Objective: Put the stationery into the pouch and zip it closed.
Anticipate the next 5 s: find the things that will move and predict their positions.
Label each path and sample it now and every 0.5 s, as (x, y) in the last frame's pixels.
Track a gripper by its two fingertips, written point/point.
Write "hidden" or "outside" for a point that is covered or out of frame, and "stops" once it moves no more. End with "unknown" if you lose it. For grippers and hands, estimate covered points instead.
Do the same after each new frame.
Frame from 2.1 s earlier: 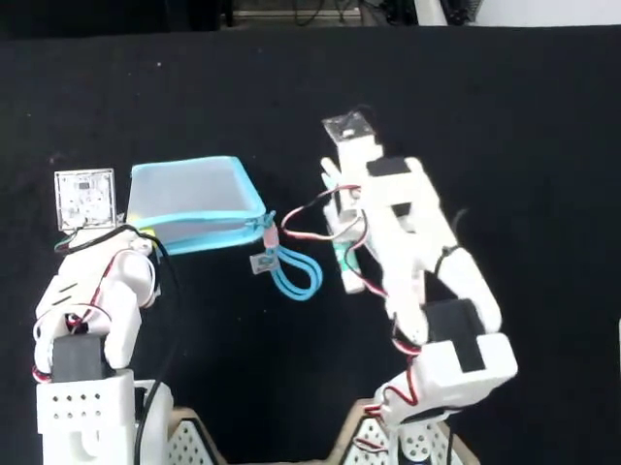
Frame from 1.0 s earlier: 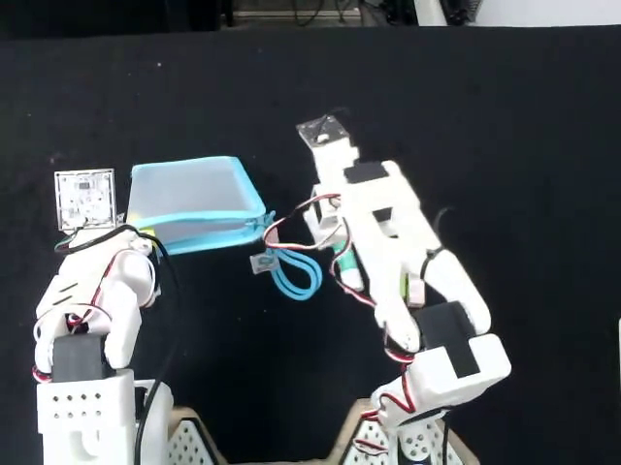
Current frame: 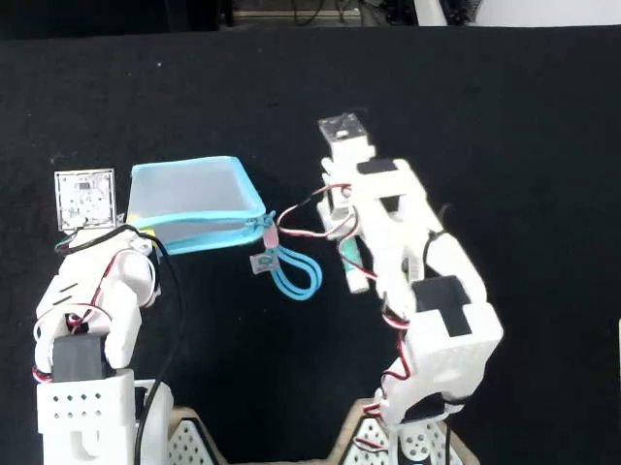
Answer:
green and white glue stick: (348, 251) (362, 279) (363, 287) (363, 287) hidden hidden (273, 237) (242, 223) (229, 219) (224, 218) (221, 219)
right gripper: (337, 236)/(363, 228) (347, 265)/(370, 258) (347, 274)/(370, 267) (349, 272)/(371, 265) (356, 263)/(380, 255) (363, 254)/(389, 244) (273, 239)/(296, 214) (219, 221)/(239, 196) (205, 217)/(226, 194) (202, 219)/(222, 196) (200, 219)/(220, 197)

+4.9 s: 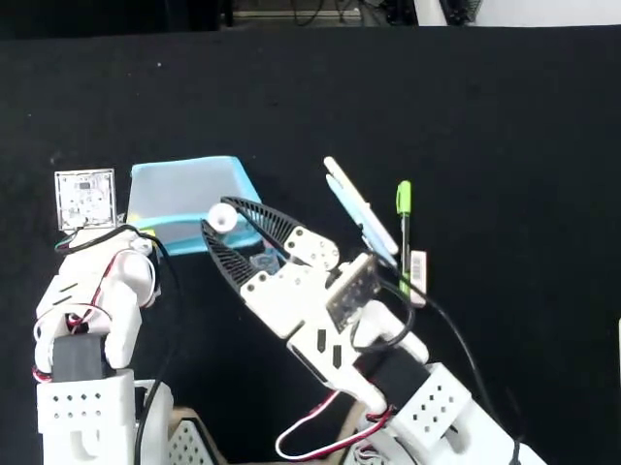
translucent blue-trimmed zipper pouch: (196, 205) (195, 203) (205, 208) (210, 212) (210, 215) (211, 217) (210, 218) (211, 216) (214, 214) stops
green and white glue stick: (223, 220) (213, 213) (216, 221) (218, 227) (220, 233) (224, 238) (229, 243) (231, 248) (227, 250) (224, 247) (216, 247)
left gripper: (132, 232)/(136, 225) (131, 232)/(135, 225) (144, 235)/(148, 227) (150, 235)/(154, 228) stops
right gripper: (202, 221)/(221, 199) (192, 213)/(213, 192) (195, 221)/(215, 199) (198, 227)/(217, 206) (200, 233)/(219, 212) (204, 239)/(222, 218) (210, 244)/(226, 224) (216, 253)/(233, 232) (221, 260)/(237, 238) (217, 258)/(233, 235) (211, 258)/(227, 235)

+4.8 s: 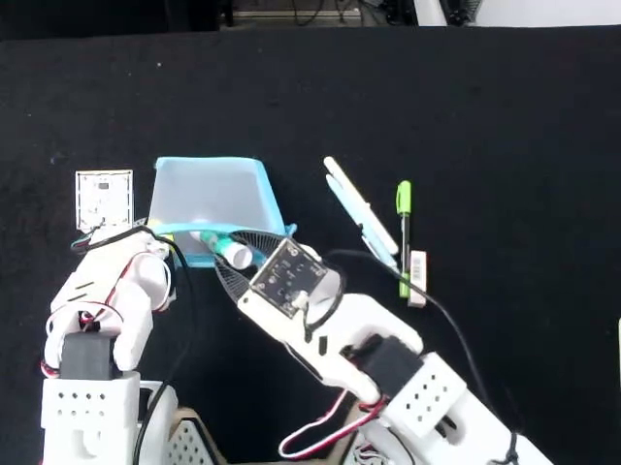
green and white glue stick: (221, 246) (208, 248) (223, 208) (235, 180) (222, 175) (210, 169) stops
right gripper: (214, 256)/(231, 233) (206, 261)/(221, 238) (203, 265)/(219, 238) (251, 245)/(273, 216) (329, 207)/(360, 188) (377, 184)/(414, 175) (394, 186)/(429, 183) (406, 207)/(440, 209) (414, 232)/(447, 238) (409, 256)/(439, 261) (404, 269)/(431, 273)

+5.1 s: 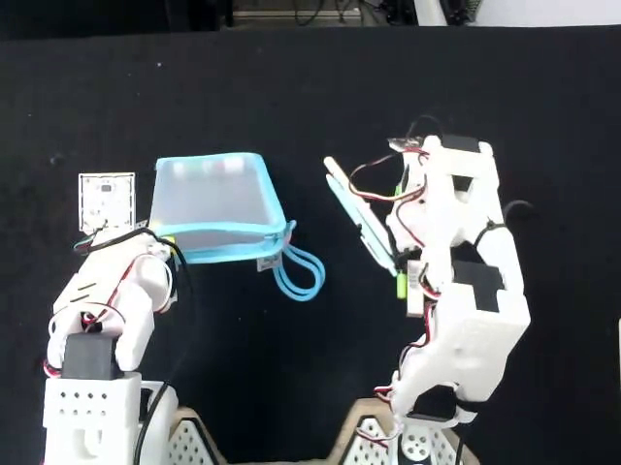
pink and white eraser: (415, 288) (415, 288) (415, 288) (419, 263) (422, 238) (425, 218) (427, 218) (428, 218) hidden hidden hidden
right gripper: (404, 269)/(431, 273) (411, 268)/(441, 273) (407, 293)/(435, 296) (410, 268)/(436, 272) (413, 243)/(438, 247) (416, 222)/(440, 227) (418, 220)/(440, 224) (430, 227)/(451, 232) (459, 250)/(479, 257) (488, 273)/(507, 282) (486, 271)/(509, 281)

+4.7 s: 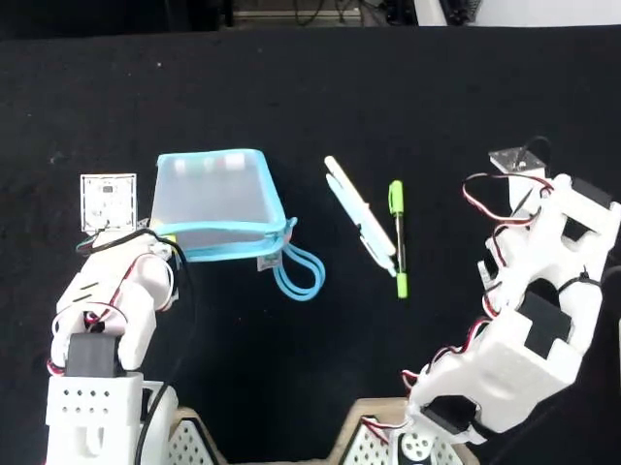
translucent blue-trimmed zipper pouch: (217, 205) (217, 205) (217, 205) (217, 205) (217, 205) (217, 205) (217, 205) (218, 201) (218, 201) (216, 215) (216, 218)
green and white glue stick: (210, 164) (210, 164) (210, 164) (210, 164) (210, 164) (210, 164) (210, 163) (212, 158) (212, 158) (210, 175) (211, 183)
pink and white eraser: (490, 287) hidden hidden hidden hidden hidden (309, 206) (238, 218) (232, 214) (221, 239) (216, 244)
right gripper: (490, 272)/(514, 284) (483, 270)/(506, 279) (475, 268)/(498, 274) (478, 268)/(500, 273) (495, 253)/(516, 258) (431, 207)/(454, 204) (294, 209)/(313, 192) (215, 210)/(234, 192) (209, 205)/(227, 188) (199, 235)/(217, 213) (195, 241)/(211, 219)

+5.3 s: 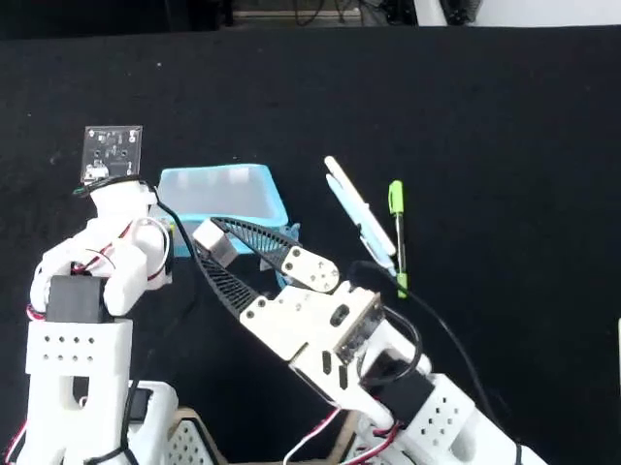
translucent blue-trimmed zipper pouch: (219, 210) (219, 213) (219, 220) stops
pink and white eraser: (215, 243) (212, 227) (221, 237) (233, 250) (250, 246) (248, 247) (237, 246) (226, 246) (216, 244) (222, 254) (224, 257)
right gripper: (194, 240)/(211, 218) (193, 226)/(209, 205) (204, 239)/(220, 218) (216, 253)/(233, 233) (231, 248)/(249, 229) (231, 249)/(248, 229) (221, 249)/(238, 229) (211, 249)/(227, 228) (202, 248)/(217, 227) (211, 262)/(225, 239) (215, 266)/(229, 243)

